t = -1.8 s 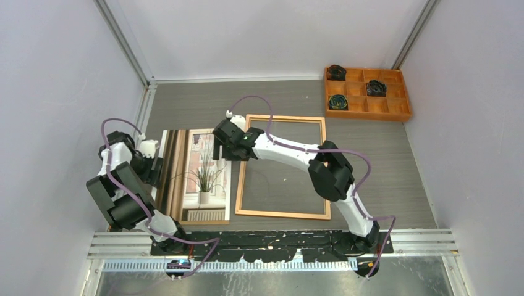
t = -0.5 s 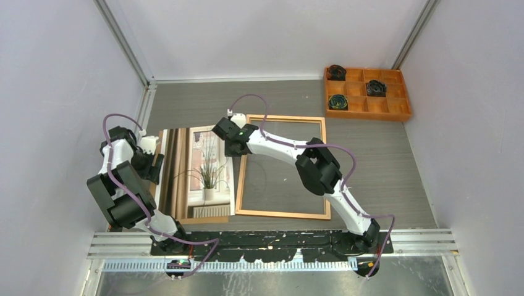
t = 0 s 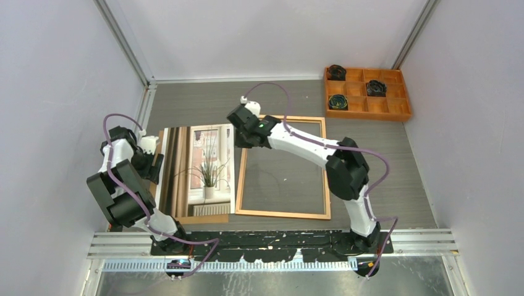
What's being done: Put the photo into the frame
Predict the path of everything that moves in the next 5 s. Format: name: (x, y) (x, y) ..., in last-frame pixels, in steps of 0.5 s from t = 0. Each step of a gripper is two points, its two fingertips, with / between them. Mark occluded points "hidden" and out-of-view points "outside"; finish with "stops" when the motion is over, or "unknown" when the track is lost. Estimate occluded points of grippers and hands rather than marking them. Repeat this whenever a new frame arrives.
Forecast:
photo of a potted plant: (197, 171) (197, 171) (197, 171) (197, 171) (194, 171) (193, 170) (192, 169) (195, 168) (252, 129) (323, 125) (324, 151)
robot's right gripper: (240, 143)/(240, 143) (220, 142)/(236, 144) (224, 147)/(241, 149) (221, 143)/(235, 148) (220, 144)/(230, 150) (216, 143)/(224, 149) (212, 148)/(215, 149) (220, 148)/(220, 148) (277, 108)/(277, 108) (342, 106)/(342, 106) (301, 145)/(301, 145)

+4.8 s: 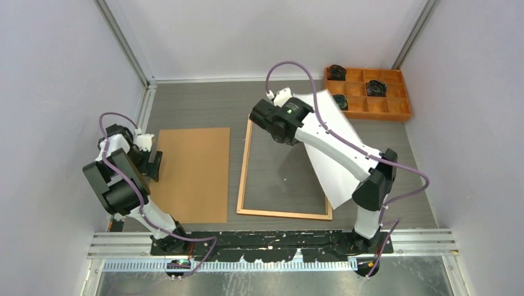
photo of a potted plant: (334, 147) (303, 159) (289, 163) (288, 162) (287, 161) (287, 159) (289, 163) (291, 163) (289, 164) stops
robot's right gripper: (306, 134)/(306, 134) (277, 138)/(277, 138) (268, 140)/(268, 140) (272, 140)/(272, 140) (274, 141)/(274, 141) (278, 140)/(278, 140) (277, 146)/(277, 146) (280, 146)/(280, 146) (277, 147)/(277, 147) (263, 148)/(283, 158) (253, 146)/(275, 154)

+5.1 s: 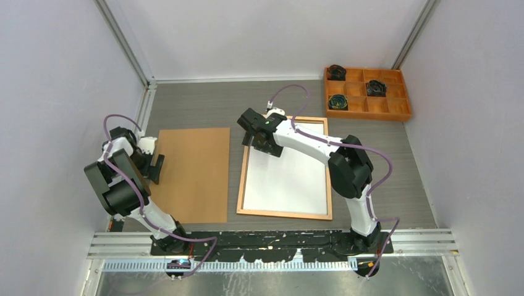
brown backing board: (191, 175) (191, 175) (191, 175) (191, 174) (190, 173) (189, 172) (178, 158) (180, 152) (192, 134) (208, 109) (211, 108)
robot's left gripper: (135, 179)/(157, 183) (133, 178)/(155, 182) (124, 179)/(147, 182) (125, 178)/(147, 182) (129, 177)/(150, 182) (130, 177)/(150, 181) (131, 177)/(150, 181) (133, 175)/(154, 180) (169, 136)/(188, 151) (183, 132)/(197, 158) (183, 125)/(194, 147)
robot's right gripper: (252, 144)/(274, 152) (245, 140)/(267, 148) (216, 151)/(238, 156) (213, 161)/(235, 165) (207, 160)/(228, 167) (205, 150)/(225, 160) (179, 120)/(194, 135) (187, 143)/(196, 150) (212, 124)/(212, 124) (238, 94)/(238, 95) (233, 103)/(233, 104)

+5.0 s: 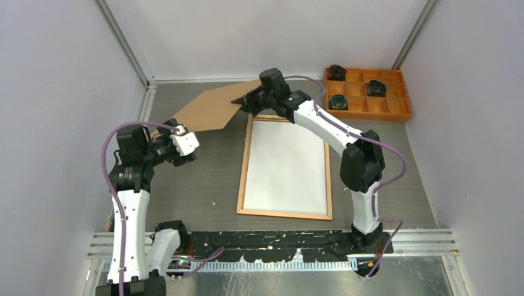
brown backing board: (210, 109) (207, 122) (215, 121) (209, 137) (203, 140) (203, 141) (201, 137) (206, 121) (220, 109) (245, 107) (275, 131)
robot's left gripper: (183, 125)/(194, 146) (188, 135)/(188, 136) (186, 129)/(187, 130) (189, 143)/(189, 144) (190, 145)/(190, 146) (190, 146)/(190, 147) (188, 137)/(189, 141) (164, 86)/(188, 111) (145, 84)/(174, 99) (148, 105)/(174, 116) (183, 129)/(201, 144)
robot's right gripper: (232, 104)/(232, 104) (226, 107)/(230, 117) (256, 111)/(271, 113) (251, 157)/(256, 138) (248, 154)/(254, 134) (247, 154)/(251, 133) (240, 139)/(240, 137) (235, 132)/(235, 132) (243, 113)/(243, 113) (272, 104)/(272, 105) (306, 129)/(306, 129)

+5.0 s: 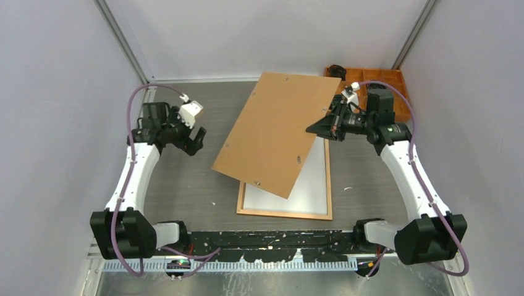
photo of a potted plant: (287, 167) (287, 167) (287, 167) (286, 167) (278, 166) (265, 165) (257, 165) stops
brown backing board: (278, 133) (292, 154) (295, 165) (293, 165) (283, 161) (267, 153) (256, 150) (255, 156) stops
wooden picture frame: (286, 167) (286, 167) (286, 167) (285, 167) (277, 166) (264, 165) (256, 164) stops
robot's left gripper: (185, 130)/(203, 145) (228, 137)/(241, 146) (242, 142)/(252, 146) (245, 141)/(250, 143) (234, 137)/(238, 139) (212, 131)/(225, 139) (193, 122)/(209, 129) (194, 133)/(209, 142) (193, 138)/(208, 147) stops
robot's right gripper: (308, 130)/(308, 130) (320, 151)/(320, 151) (322, 159)/(322, 159) (320, 159)/(320, 159) (314, 157)/(314, 157) (293, 151)/(293, 151) (285, 142)/(285, 142) (283, 144)/(283, 145) stops

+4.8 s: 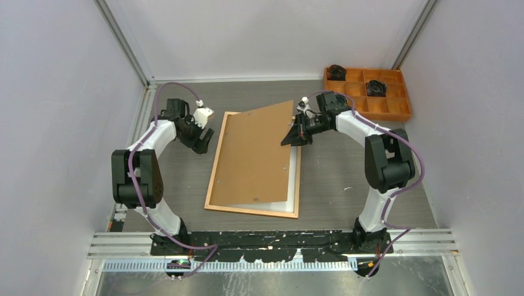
robot's left gripper: (193, 141)/(207, 151) (192, 141)/(205, 151) (190, 142)/(204, 153) (185, 142)/(202, 154) (180, 137)/(198, 146) (186, 142)/(203, 150) (203, 155)/(211, 157) (208, 158)/(212, 160) stops
robot's right gripper: (281, 144)/(282, 145) (275, 143)/(288, 153) (276, 150)/(295, 157) (281, 147)/(303, 152) (294, 149)/(316, 157) (260, 153)/(278, 157) (218, 172)/(230, 171) (210, 179)/(218, 178) (211, 179)/(218, 179) (212, 180)/(220, 180) (214, 182)/(220, 182)

